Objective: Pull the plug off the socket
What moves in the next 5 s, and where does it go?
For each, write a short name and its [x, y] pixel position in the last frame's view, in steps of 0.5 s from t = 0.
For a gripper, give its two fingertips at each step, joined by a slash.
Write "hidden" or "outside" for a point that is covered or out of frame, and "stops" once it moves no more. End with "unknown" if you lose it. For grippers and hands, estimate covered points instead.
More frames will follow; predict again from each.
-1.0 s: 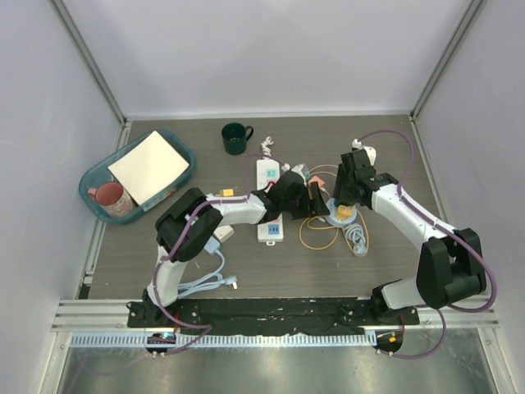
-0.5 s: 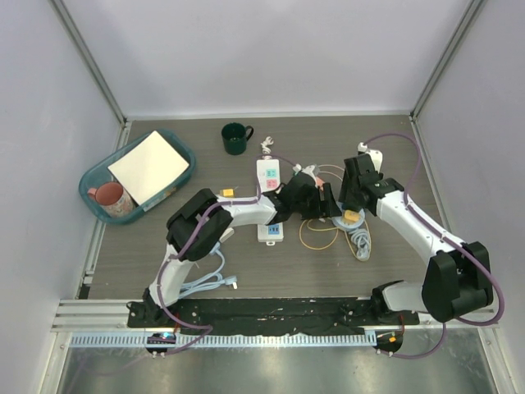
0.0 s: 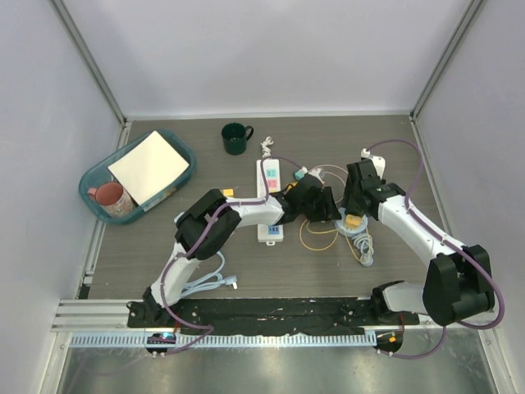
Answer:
dark green cube plug adapter: hidden [356, 207] [364, 195] [364, 188] [368, 187] [382, 196] hidden hidden hidden [383, 196] [383, 196]
robot's right gripper: [351, 203]/[368, 207] [354, 201]/[371, 205] [362, 188]/[379, 193] [365, 178]/[380, 186] [367, 179]/[381, 190] [376, 179]/[396, 193] [352, 199]/[374, 209] [350, 214]/[371, 223] [348, 215]/[364, 221] stops

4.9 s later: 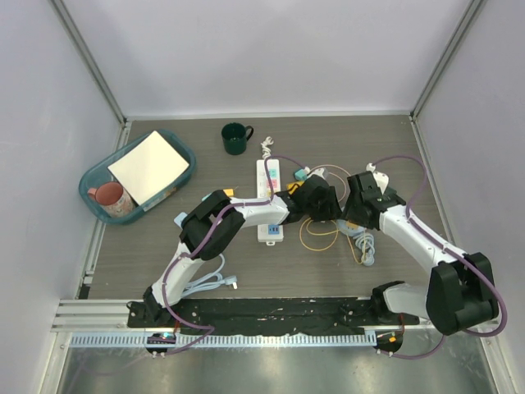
orange charger plug: [352, 222] [353, 222] [354, 222] [352, 214] hidden hidden [328, 185] [314, 219] [313, 226] stops
robot's left gripper: [333, 219]/[343, 218] [334, 220]/[344, 218] [334, 220]/[344, 218] [334, 219]/[345, 218] [335, 219]/[345, 218] [322, 218]/[342, 217] [305, 202]/[330, 202] [275, 212]/[300, 214] [240, 196]/[265, 199] [197, 206]/[221, 209] [184, 213]/[207, 216]
robot's right gripper: [348, 217]/[361, 222] [348, 218]/[361, 222] [348, 217]/[361, 222] [349, 210]/[362, 214] [348, 196]/[361, 200] [356, 153]/[368, 158] [323, 177]/[333, 182] [309, 216]/[321, 221] [327, 195]/[355, 200] [344, 197]/[372, 202] [347, 198]/[374, 203]

